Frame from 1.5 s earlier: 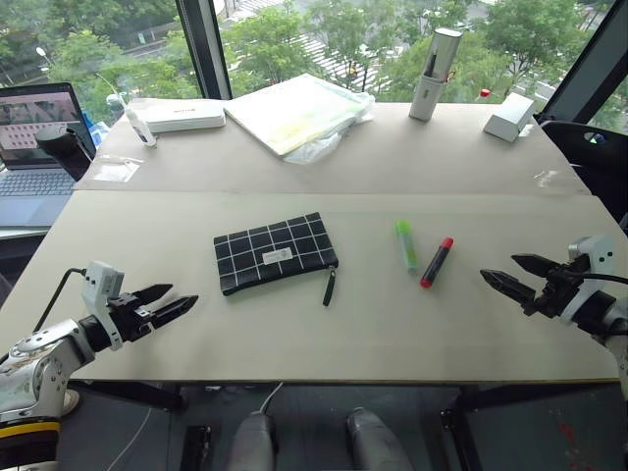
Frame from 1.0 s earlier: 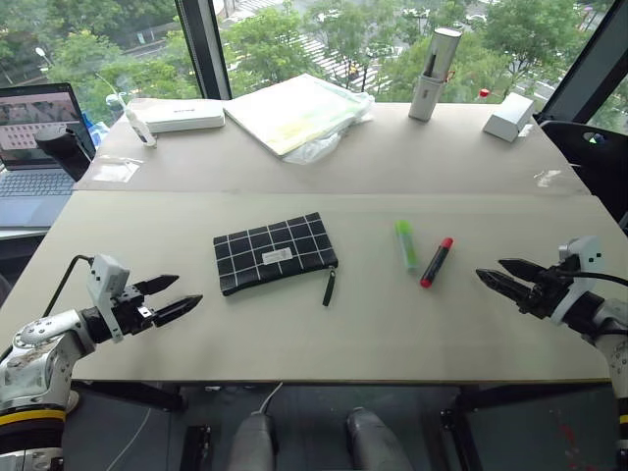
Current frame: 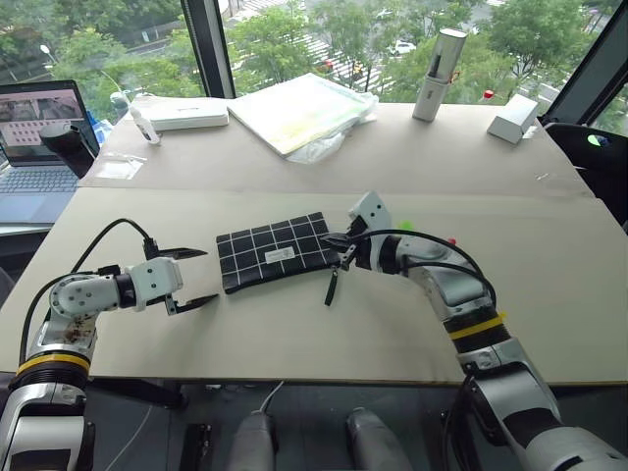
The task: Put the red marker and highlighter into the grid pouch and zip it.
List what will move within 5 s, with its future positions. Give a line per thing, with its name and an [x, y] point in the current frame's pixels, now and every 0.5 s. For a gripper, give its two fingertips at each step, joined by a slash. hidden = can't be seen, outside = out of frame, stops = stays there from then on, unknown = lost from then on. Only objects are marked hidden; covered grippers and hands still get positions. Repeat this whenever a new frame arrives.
black grid pouch: [279, 252] [280, 252] [281, 251] [285, 250] [289, 246] [287, 222] [291, 222] [292, 223] [293, 222] [302, 227] [306, 226]
left gripper: [219, 294]/[208, 253] [234, 289]/[223, 247] [248, 284]/[238, 242] [258, 280]/[251, 257] [262, 269]/[260, 264] [264, 251]/[259, 247] [268, 253]/[263, 249] [270, 255]/[265, 250] [271, 255]/[266, 251] [277, 255]/[272, 251] [281, 254]/[276, 250]
right gripper: [319, 238]/[329, 235] [321, 246]/[330, 242] [322, 254]/[331, 249] [325, 255]/[334, 249] [334, 245]/[341, 240] [347, 230]/[365, 216] [336, 252]/[352, 243] [331, 242]/[345, 237] [331, 235]/[336, 233] [298, 263]/[303, 259] [301, 277]/[309, 270]

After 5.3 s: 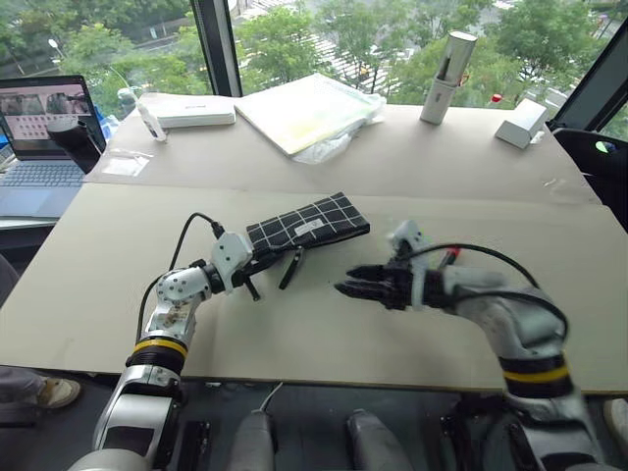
black grid pouch: [308, 225] [310, 227] [310, 227] [310, 227] [310, 227] [314, 229] [318, 232] [323, 235] [325, 237] stops
red and black marker: [444, 267] [444, 266] [446, 269] [447, 272] [451, 266] [428, 261] [405, 256] [388, 257] [393, 255] [399, 254] [372, 254]
left gripper: [284, 253]/[279, 249] [286, 255]/[281, 251] [286, 255]/[281, 251] [286, 255]/[281, 251] [286, 255]/[281, 251] [287, 254]/[282, 250] [288, 253]/[284, 249] [291, 253]/[287, 249] [293, 255]/[289, 251] stops
right gripper: [334, 286]/[346, 273] [420, 253]/[443, 249] [425, 259]/[446, 254] [430, 264]/[448, 260] [442, 268]/[453, 264] [421, 263]/[430, 258] [401, 259]/[406, 252] [385, 260]/[388, 250] [391, 259]/[394, 249] [397, 257]/[400, 248] [369, 258]/[372, 248]

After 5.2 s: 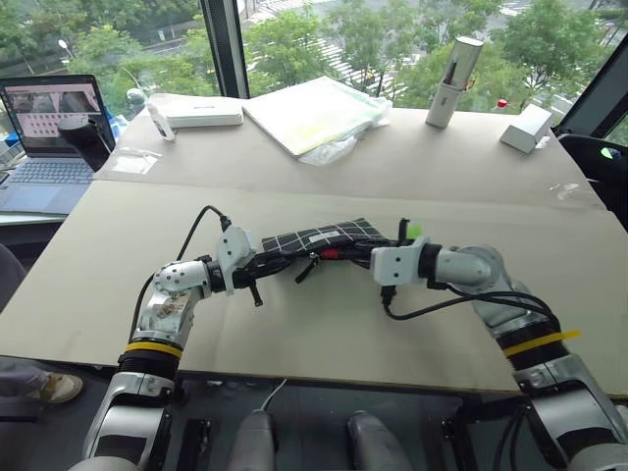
green highlighter: [419, 251] [419, 251] [419, 251] [418, 251] [419, 250] [411, 251] [394, 254] [387, 262] [375, 259] [342, 257] hidden
right gripper: [350, 258]/[353, 248] [313, 264]/[315, 252] [352, 262]/[368, 245] [402, 259]/[428, 246] [411, 260]/[431, 253] [409, 262]/[425, 255] [400, 270]/[410, 251] [394, 276]/[400, 257] [381, 270]/[387, 253] [351, 267]/[355, 250] [324, 261]/[329, 243]

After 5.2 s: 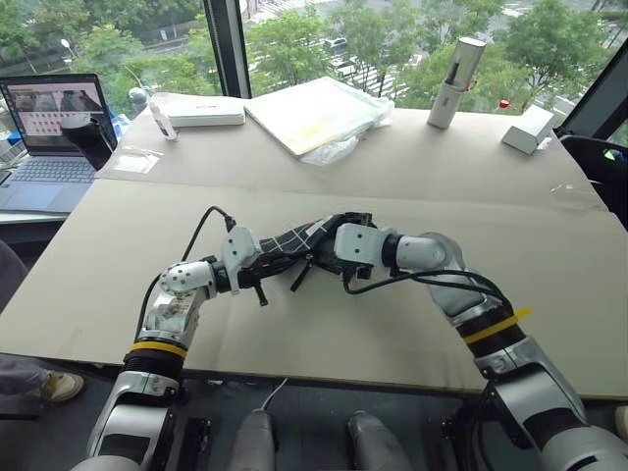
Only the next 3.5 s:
black grid pouch: [322, 243] [324, 242] [326, 243] [327, 243] [328, 243] [331, 245] [336, 246] [344, 249]
left gripper: [300, 257]/[296, 253] [301, 258]/[297, 254] [300, 259]/[297, 255] [301, 261]/[297, 257] [301, 262]/[297, 258] [302, 263]/[298, 259] [306, 263]/[302, 259] [314, 266]/[310, 262]
right gripper: [314, 259]/[320, 240] [305, 266]/[322, 247] [290, 281]/[314, 263] [296, 281]/[315, 269] [327, 276]/[331, 272] [393, 275]/[400, 269] [431, 286]/[444, 277] [482, 293]/[501, 281]

